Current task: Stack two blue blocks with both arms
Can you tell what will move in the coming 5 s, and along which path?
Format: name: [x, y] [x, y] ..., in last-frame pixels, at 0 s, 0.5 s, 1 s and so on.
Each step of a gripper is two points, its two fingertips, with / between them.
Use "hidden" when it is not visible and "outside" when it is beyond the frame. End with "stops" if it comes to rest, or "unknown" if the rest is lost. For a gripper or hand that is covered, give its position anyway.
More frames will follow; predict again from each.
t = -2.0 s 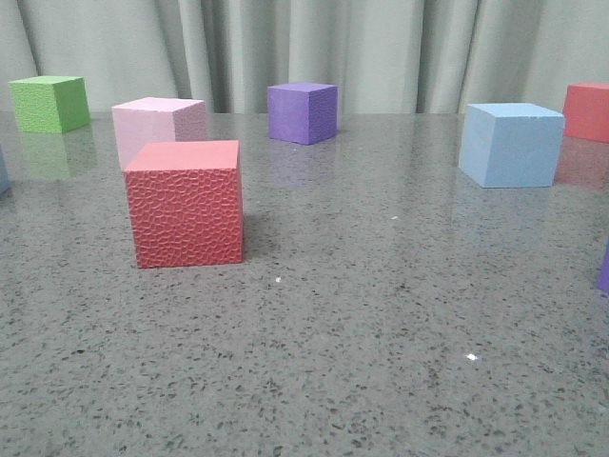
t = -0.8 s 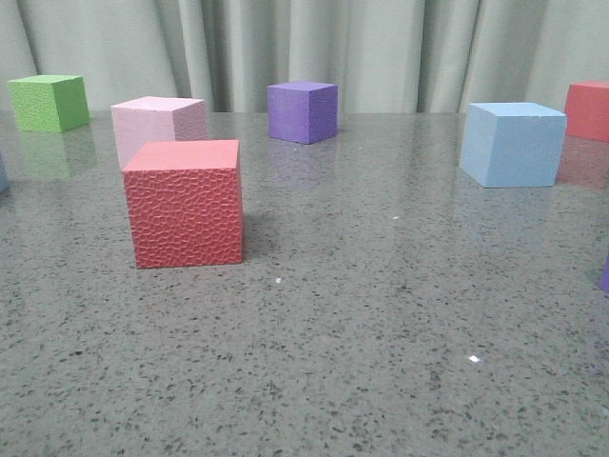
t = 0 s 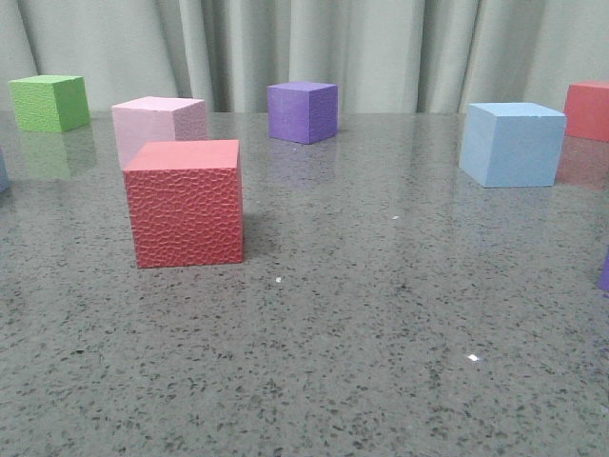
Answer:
light blue block: [511, 145] [511, 145] [511, 145] [511, 145] [511, 145] [511, 145] [514, 143] [483, 111] [398, 78] [336, 126] [311, 146]
robot's right gripper: outside outside outside outside [500, 40]/[580, 48] [478, 116]/[551, 121] [476, 140]/[540, 145] [461, 105]/[514, 112] [326, 73]/[379, 86] [280, 118]/[337, 134] [277, 97]/[345, 117]

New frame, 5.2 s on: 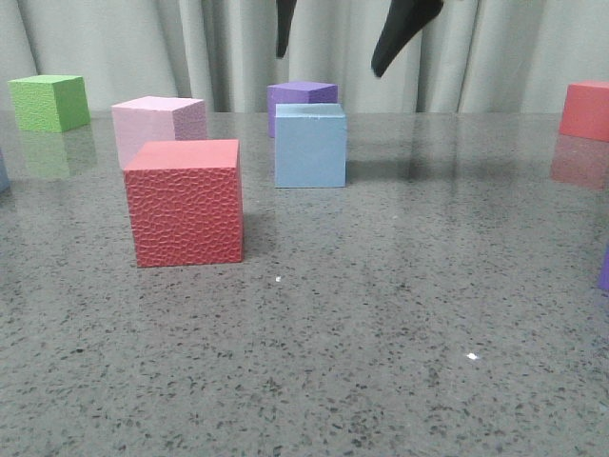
light blue block: [2, 169] [2, 169] [2, 169] [2, 169] [2, 169] [2, 169] [2, 169] [4, 164] [10, 65] [163, 36] [253, 49]
robot's left gripper: outside outside outside outside outside outside outside outside outside outside [257, 12]/outside
robot's right gripper: [291, 56]/[362, 75] outside outside outside outside outside outside outside outside outside outside

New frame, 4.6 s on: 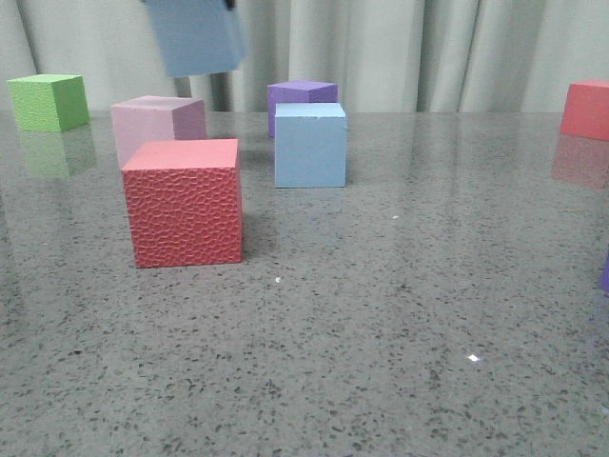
light blue block: [196, 34] [267, 53] [296, 61] [299, 69] [301, 74] stops
robot's left gripper: outside [263, 15]/outside [269, 15]/outside [267, 17]/outside outside outside outside outside outside outside outside

